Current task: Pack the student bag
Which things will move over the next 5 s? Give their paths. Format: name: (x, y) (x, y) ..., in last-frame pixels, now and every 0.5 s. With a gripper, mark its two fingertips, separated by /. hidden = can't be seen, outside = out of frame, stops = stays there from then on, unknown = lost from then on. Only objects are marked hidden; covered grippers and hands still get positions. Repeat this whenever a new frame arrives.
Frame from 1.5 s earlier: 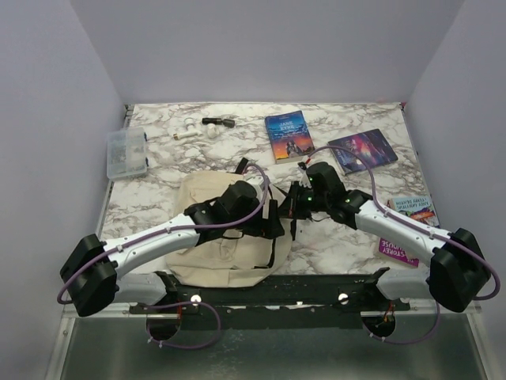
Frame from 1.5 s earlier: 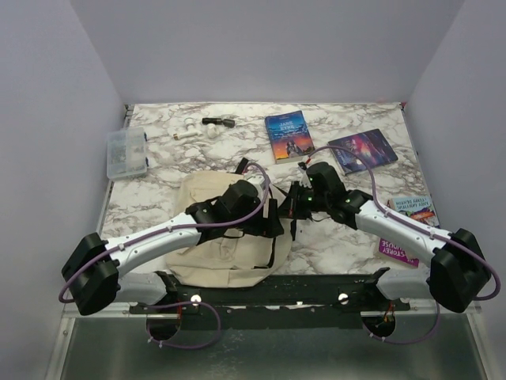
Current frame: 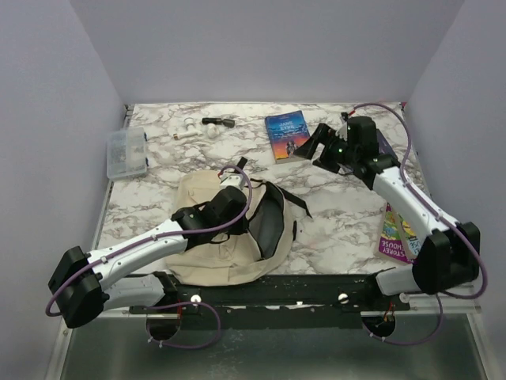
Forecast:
blue Jane Eyre book: (290, 136) (290, 136) (290, 136) (289, 136) (286, 135) (285, 134) (287, 133) (292, 133) (298, 132) (305, 131) (304, 127)
robot's left gripper: (248, 224)/(248, 224) (266, 229)/(266, 229) (270, 231)/(270, 231) (263, 219)/(282, 224) (245, 163)/(267, 155) (258, 152)/(273, 136) (270, 149)/(279, 130) (277, 141)/(279, 136) (276, 146)/(277, 141) (286, 142)/(287, 137) (284, 138)/(285, 133)
robot's right gripper: (294, 154)/(311, 163) (310, 149)/(324, 160) (307, 151)/(316, 159) (309, 153)/(309, 153) (303, 151)/(303, 151) (303, 139)/(303, 139) (304, 138)/(304, 139) (308, 138)/(308, 138) (301, 150)/(305, 169) (294, 143)/(291, 163) (300, 137)/(295, 162)

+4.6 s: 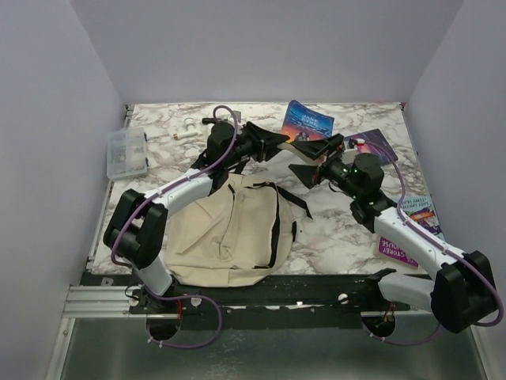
blue Jane Eyre book: (306, 131) (303, 125) (297, 123) (295, 120) (291, 117) (279, 134) (266, 155) (259, 160) (256, 156) (252, 153) (247, 147)
robot's left gripper: (287, 140)/(287, 136) (284, 138)/(284, 133) (275, 138)/(276, 134) (273, 141)/(273, 137) (273, 140)/(274, 137) (258, 160)/(265, 152) (240, 192)/(249, 180) (241, 182)/(245, 168) (233, 163)/(233, 155) (227, 151)/(226, 148) (222, 141)/(221, 138)
robot's right gripper: (293, 143)/(290, 164) (302, 137)/(296, 162) (308, 149)/(299, 169) (308, 143)/(298, 160) (304, 140)/(300, 147) (294, 149)/(293, 153) (284, 173)/(284, 176) (284, 172)/(283, 174) (284, 171)/(283, 173) (285, 163)/(282, 174) (265, 157)/(261, 174)

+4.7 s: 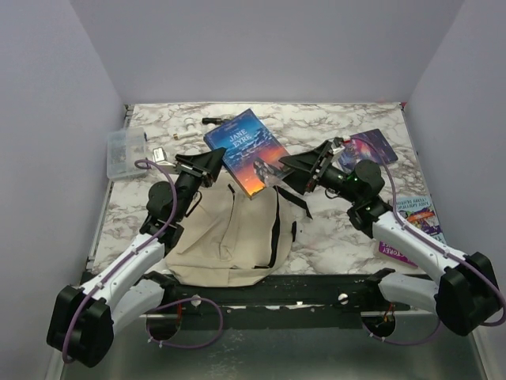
beige backpack: (231, 230) (231, 230) (231, 230) (231, 230) (231, 230) (231, 230) (231, 229) (231, 227) (233, 225) (237, 222) (237, 220)
blue Jane Eyre book: (248, 154) (247, 142) (242, 138) (288, 148) (310, 174) (327, 198) (310, 211) (288, 216) (285, 207) hidden hidden
robot's left gripper: (224, 150)/(223, 147) (221, 138)/(220, 136) (218, 138)/(217, 136) (215, 182)/(220, 175) (257, 220)/(276, 218) (263, 230)/(277, 231) (261, 217)/(261, 217) (255, 215)/(255, 215) (257, 207)/(257, 207) (272, 199)/(272, 199) (268, 199)/(268, 199)
robot's right gripper: (280, 160)/(277, 174) (260, 154)/(256, 171) (257, 154)/(256, 159) (299, 155)/(301, 160) (335, 178)/(341, 180) (335, 201)/(341, 201) (322, 213)/(327, 214) (302, 215)/(305, 219) (293, 196)/(297, 199) (265, 212)/(268, 216) (251, 217)/(253, 220)

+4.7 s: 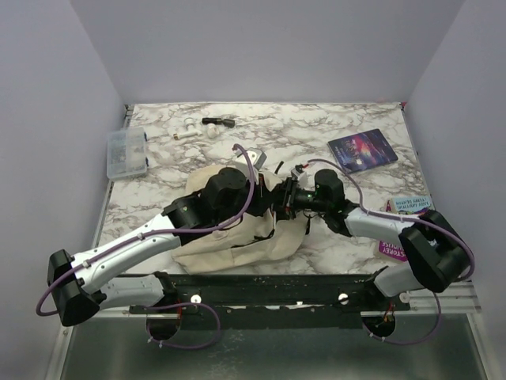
beige backpack: (239, 220) (237, 221) (234, 221) (232, 222) (231, 222) (229, 222) (222, 222) stops
robot's left gripper: (276, 197)/(276, 197) (259, 200)/(259, 200) (263, 182)/(263, 182) (250, 207)/(250, 207) (247, 211)/(247, 211) (247, 212)/(247, 212) (249, 216)/(249, 216) (250, 220)/(250, 220) (254, 225)/(267, 230) (252, 226)/(271, 235) (244, 231)/(262, 242)
robot's right gripper: (257, 207)/(259, 211) (253, 220)/(255, 222) (238, 207)/(240, 209) (235, 221)/(247, 227) (240, 221)/(246, 223) (248, 222)/(259, 225) (229, 212)/(233, 214) (276, 196)/(289, 199) (327, 161)/(346, 174) (369, 121)/(384, 138) (372, 126)/(388, 140)

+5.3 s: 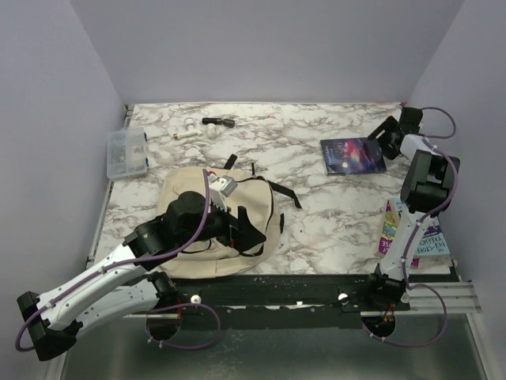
purple Robinson Crusoe book: (353, 156) (313, 165) (313, 165) (313, 165) (310, 165) (309, 165) (310, 166) (304, 188) (296, 194) (296, 191) (293, 178)
robot's left gripper: (246, 227)/(265, 238) (259, 219)/(280, 225) (292, 185)/(318, 182) (291, 184)/(315, 175) (286, 187)/(307, 175) (290, 185)/(309, 171) (292, 185)/(310, 171) (299, 207)/(321, 197) (294, 217)/(314, 210) (294, 211)/(298, 210) (280, 194)/(284, 194)
robot's right gripper: (367, 139)/(379, 152) (330, 165)/(341, 178) (334, 154)/(347, 165) (330, 171)/(339, 179) (328, 173)/(334, 181) (326, 175)/(332, 182) (328, 178)/(333, 185) (319, 198)/(323, 204) (310, 211)/(313, 217) (310, 210)/(315, 216) (312, 175)/(324, 181)

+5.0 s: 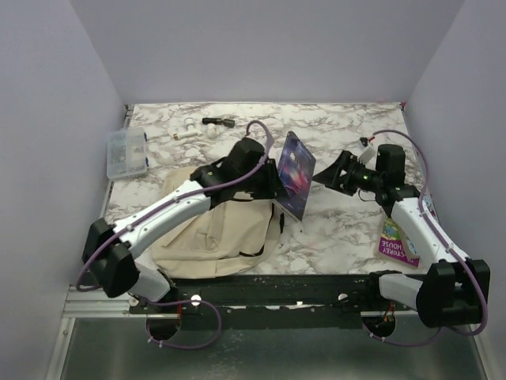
purple Robinson Crusoe book: (294, 176) (278, 219) (265, 246) (255, 242) (252, 235) (259, 220) (267, 199) (306, 185) (332, 181) (314, 195) (294, 210)
robot's left gripper: (283, 195)/(287, 195) (251, 231)/(254, 234) (240, 243)/(242, 247) (234, 231)/(235, 234) (230, 221)/(232, 224) (236, 205)/(237, 207) (208, 188)/(229, 189) (223, 218)/(248, 214) (259, 219)/(280, 222) (252, 215)/(252, 215) (233, 207)/(233, 207)
robot's right gripper: (313, 178)/(324, 184) (287, 156)/(295, 154) (275, 222)/(276, 215) (278, 230)/(276, 224) (283, 228)/(278, 225) (287, 227)/(283, 225) (289, 203)/(289, 203) (324, 175)/(326, 177) (343, 183)/(346, 185) (335, 189)/(338, 190) (310, 209)/(311, 211)

